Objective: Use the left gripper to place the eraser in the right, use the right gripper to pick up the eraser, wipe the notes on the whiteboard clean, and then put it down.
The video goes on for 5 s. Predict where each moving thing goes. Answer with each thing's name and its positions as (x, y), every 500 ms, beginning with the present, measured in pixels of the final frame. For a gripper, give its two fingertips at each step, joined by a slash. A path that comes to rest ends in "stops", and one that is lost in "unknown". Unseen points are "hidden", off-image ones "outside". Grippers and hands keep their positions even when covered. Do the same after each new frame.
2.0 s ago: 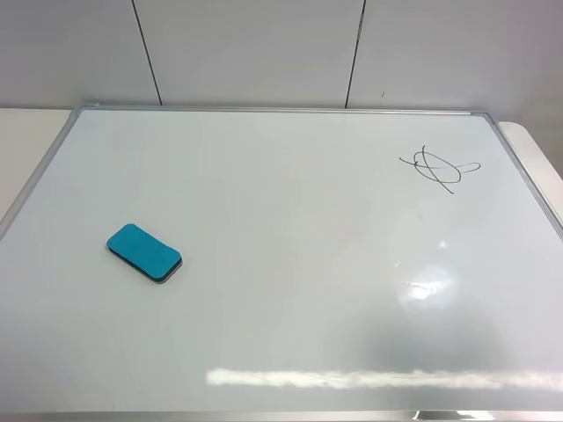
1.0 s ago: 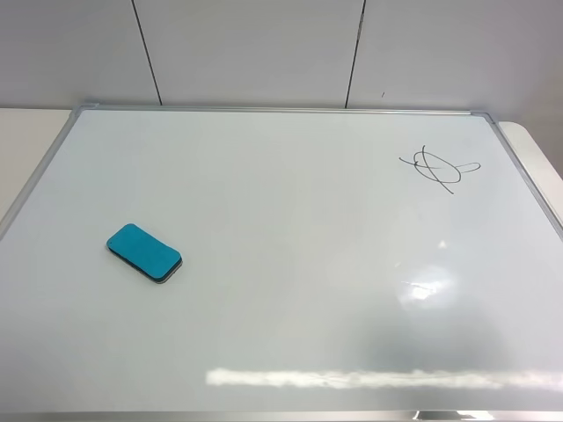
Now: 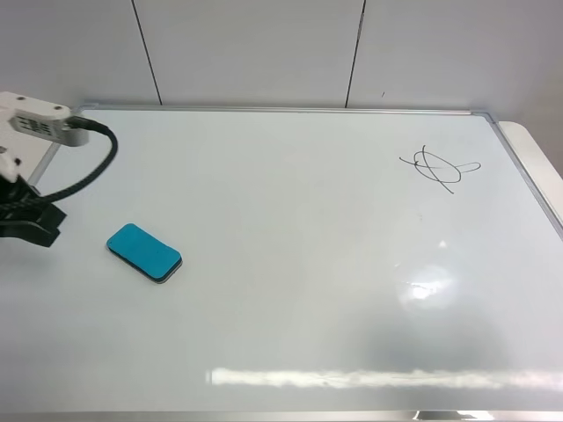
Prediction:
blue whiteboard eraser: (144, 253) (151, 251) (158, 249) (176, 245) (271, 240) (366, 236) (402, 236) stops
left gripper: (51, 244)/(57, 234) (94, 247)/(100, 240) (137, 251)/(143, 246) (184, 254)/(189, 251) (275, 245)/(280, 244) (365, 236)/(370, 237) (402, 225)/(407, 225) (393, 195)/(419, 214) (365, 160)/(423, 204) (299, 81)/(365, 104) outside

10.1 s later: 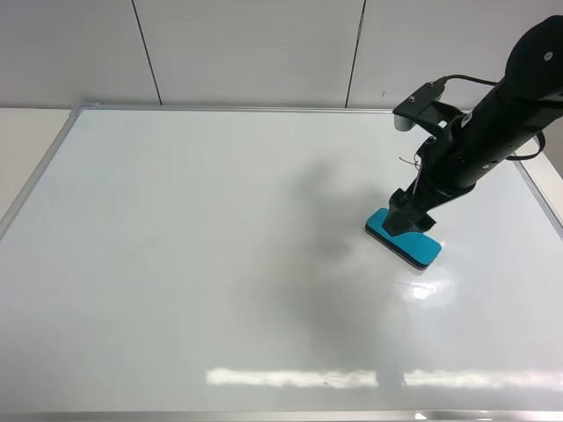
blue whiteboard eraser: (403, 238) (403, 238) (403, 238) (403, 238) (402, 240) (412, 217) (428, 178) (415, 184) (440, 178) (435, 172) (421, 167)
right gripper: (387, 232)/(394, 227) (377, 243)/(400, 224) (375, 251)/(406, 225) (371, 257)/(407, 227) (379, 248)/(407, 227) (393, 217)/(417, 203) (408, 172)/(435, 164) (396, 178)/(423, 172) (423, 172)/(451, 169) (418, 166)/(446, 163) (405, 161)/(432, 158)

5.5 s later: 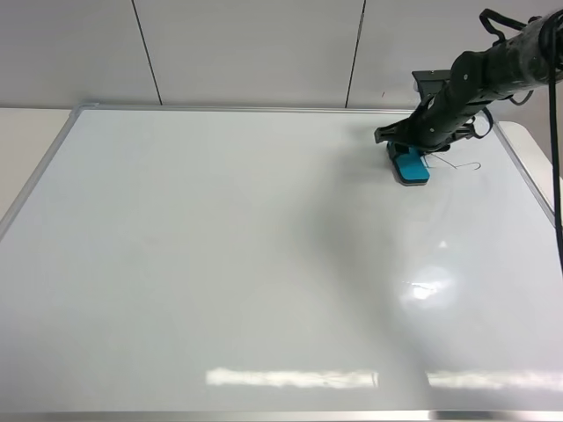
blue whiteboard eraser: (408, 162) (407, 161) (406, 161) (408, 159) (417, 155) (416, 150) (401, 152) (439, 154) (468, 169) (486, 202) (505, 235)
right gripper: (392, 156)/(419, 153) (391, 155)/(417, 152) (390, 154)/(416, 151) (392, 152)/(417, 150) (402, 149)/(427, 146) (400, 145)/(426, 143) (385, 147)/(411, 144) (423, 148)/(450, 146) (450, 163)/(479, 162) (466, 196)/(496, 192) (482, 229)/(513, 223)

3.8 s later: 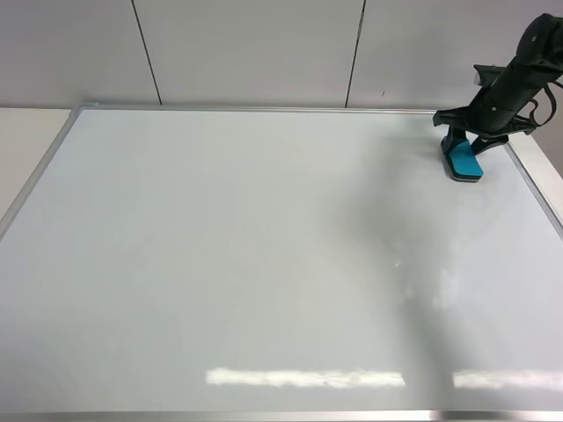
blue whiteboard eraser: (462, 158) (480, 192) (499, 225) (515, 250) (519, 245) (510, 247) (497, 250) stops
right gripper: (445, 152)/(474, 152) (461, 185)/(491, 183) (477, 219)/(507, 213) (491, 244)/(522, 237) (494, 237)/(527, 232) (488, 231)/(518, 230) (477, 226)/(505, 227) outside outside outside outside

